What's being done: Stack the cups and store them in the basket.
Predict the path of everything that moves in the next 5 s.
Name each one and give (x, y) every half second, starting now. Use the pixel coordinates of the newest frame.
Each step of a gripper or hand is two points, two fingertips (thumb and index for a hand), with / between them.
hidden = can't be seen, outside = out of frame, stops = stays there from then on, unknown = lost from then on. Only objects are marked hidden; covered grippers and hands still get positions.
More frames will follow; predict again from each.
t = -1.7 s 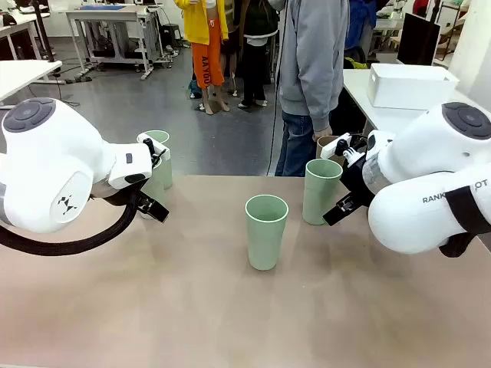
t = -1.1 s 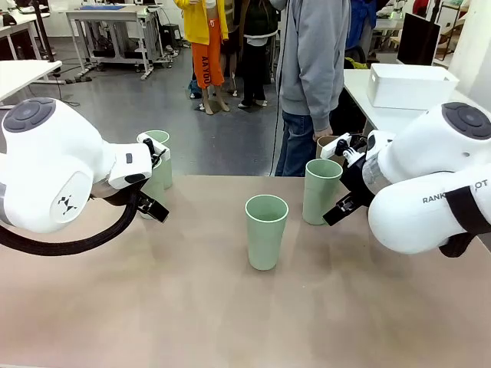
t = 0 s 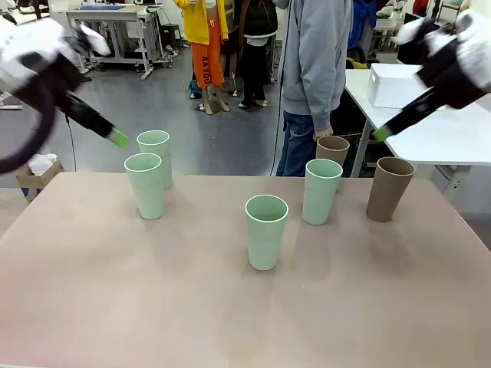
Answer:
hand on the left: (331, 135)/(328, 140) (332, 135)/(328, 140) (332, 134)/(328, 140) (332, 134)/(328, 140) (331, 135)/(327, 140) (311, 136)/(307, 139) (277, 140)/(272, 141) (236, 153)/(231, 154) (209, 162)/(204, 164) (205, 164)/(200, 166) (205, 166)/(199, 168)
hand on the right: outside outside outside outside outside outside (320, 125)/(322, 127) (308, 137)/(311, 139) (295, 151)/(299, 153) (292, 157)/(297, 158) (297, 156)/(302, 159)
robot's left gripper: (132, 149)/(112, 134) (58, 138)/(64, 122) (25, 150)/(38, 131) (24, 146)/(35, 125) stops
robot's right gripper: (395, 126)/(368, 141) (483, 112)/(470, 128) outside outside outside stops

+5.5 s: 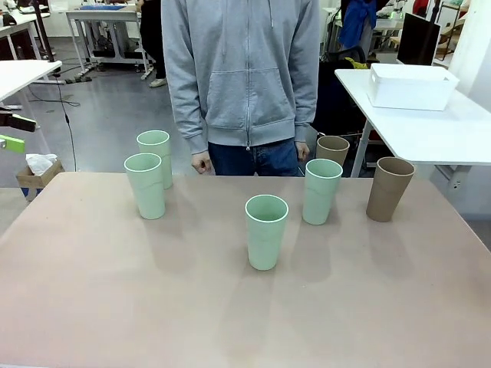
hand on the left: (209, 169)/(204, 171) (213, 162)/(207, 163) stops
robot's left gripper: (24, 147)/(36, 127) (24, 147)/(36, 127) (30, 148)/(42, 129) (47, 158)/(65, 140) (66, 178)/(81, 156) (74, 184)/(89, 162) (84, 192)/(100, 169) (104, 193)/(118, 169) (112, 198)/(126, 175) (118, 206)/(132, 183) (128, 200)/(139, 178)
robot's right gripper: outside outside outside (462, 131)/(473, 141) (451, 160)/(464, 173) (448, 165)/(460, 179) (433, 173)/(444, 188) (414, 180)/(423, 197) (404, 178)/(412, 195) (399, 178)/(406, 195) (398, 179)/(405, 195)

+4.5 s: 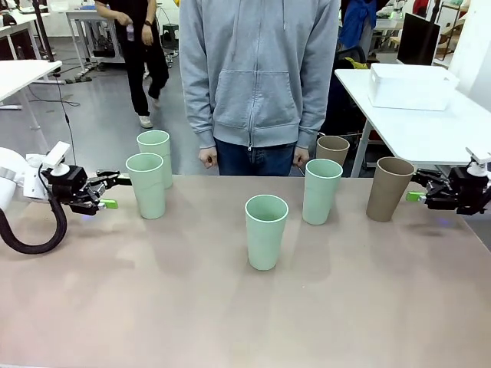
robot's left gripper: (118, 206)/(132, 183) (128, 200)/(139, 178) (132, 198)/(142, 177) (136, 193)/(145, 174) (139, 193)/(148, 174) (146, 194)/(156, 176) (157, 201)/(166, 184) (159, 200)/(167, 182) (159, 199)/(168, 182) (165, 196)/(170, 186) (161, 199)/(169, 184)
robot's right gripper: (399, 178)/(406, 195) (398, 179)/(405, 195) (394, 181)/(401, 197) (386, 184)/(393, 199) (379, 185)/(386, 199) (377, 186)/(384, 200) (373, 188)/(380, 201) (368, 187)/(376, 200) (367, 185)/(373, 197) (364, 187)/(367, 193) (366, 185)/(372, 196)

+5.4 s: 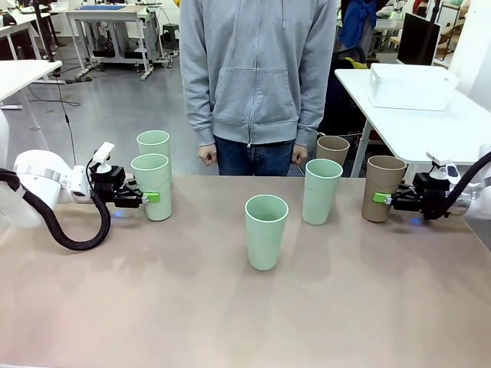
light green cup: (154, 187) (149, 176) (147, 177) (143, 182) (141, 186) stops
light green cup: (156, 159) (156, 159) (156, 159) (156, 159) (156, 159) (156, 159) (156, 159) (156, 159) (156, 159) (156, 159) (127, 100)
brown cup: (330, 165) (330, 165) (330, 165) (330, 165) (330, 165) (330, 165) (330, 165) (330, 165) (330, 165) (330, 165) (364, 81)
brown cup: (382, 188) (392, 178) (394, 182) (376, 184) (366, 185) stops
hand on the left: (216, 162)/(210, 163) (216, 162)/(210, 163) (216, 162)/(210, 163) (216, 162)/(210, 164) (216, 163)/(211, 164) (216, 163)/(211, 164) (211, 163)/(205, 165) (192, 152)/(171, 158) (170, 134)/(125, 144) (173, 146)/(143, 142) (150, 83)/(103, 75)
hand on the right: (292, 160)/(296, 163) (292, 160)/(296, 163) (292, 161)/(296, 163) (292, 161)/(297, 164) (293, 162)/(297, 164) (294, 163)/(298, 165) (296, 163)/(301, 166) (305, 151)/(323, 156) (317, 132)/(358, 139) (315, 144)/(344, 146) (355, 48)/(400, 17)
robot's left gripper: (161, 199)/(169, 184) (157, 186)/(165, 167) (160, 195)/(166, 171) (155, 208)/(162, 181) stops
robot's right gripper: (366, 185)/(372, 196) (378, 169)/(384, 183) (371, 178)/(378, 196) (349, 176)/(352, 191) (345, 180)/(348, 195) stops

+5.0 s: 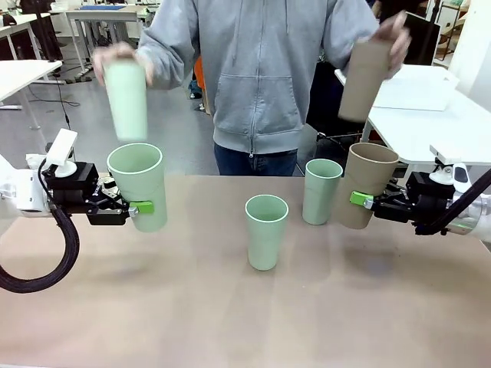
light green cup: (127, 100) (130, 109) (132, 118) (134, 144) (137, 164) stops
light green cup: (265, 232) (265, 232) (265, 232) (265, 232) (265, 232) (265, 232) (260, 207) (216, 96) (120, 62) (127, 120) (131, 140)
light green cup: (321, 191) (321, 191) (321, 191) (321, 191) (321, 191) (320, 191) (325, 166) (355, 66) (393, 81) (383, 126) (379, 140)
brown cup: (364, 81) (369, 100) (374, 120) (373, 149) (371, 162) stops
hand on the left: (150, 83)/(103, 75) (157, 89)/(104, 73) (163, 94)/(106, 71) (165, 118)/(106, 105) (221, 146)/(183, 147) (265, 180)/(243, 186) (267, 185)/(248, 197) (225, 48)/(187, 65) (149, 26)/(86, 7) (158, 89)/(90, 54) (178, 117)/(130, 108)
hand on the right: (355, 48)/(400, 17) (352, 70)/(405, 31) (349, 93)/(409, 45) (349, 122)/(407, 90) (313, 125)/(351, 115) (296, 137)/(321, 137) (311, 134)/(339, 139) (339, 29)/(392, 31) (369, 47)/(437, 38) (361, 92)/(430, 88) (345, 122)/(395, 128)

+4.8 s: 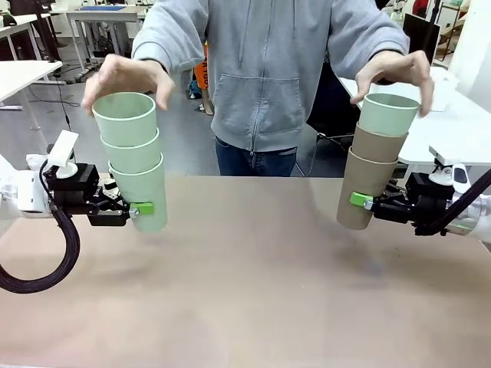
hand on the left: (163, 108)/(94, 94) (200, 129)/(183, 129) (211, 160)/(205, 163) (206, 165)/(200, 167) (206, 171)/(201, 173) (208, 167)/(202, 169) (221, 164)/(215, 167) (248, 164)/(243, 167) (276, 164)/(271, 166) (309, 145)/(304, 148) (325, 140)/(320, 143)
hand on the right: (353, 103)/(425, 110) (332, 151)/(349, 155) (297, 160)/(301, 163) (295, 159)/(300, 161) (294, 164)/(298, 167) (293, 162)/(297, 165) (292, 161)/(297, 163) outside outside outside outside

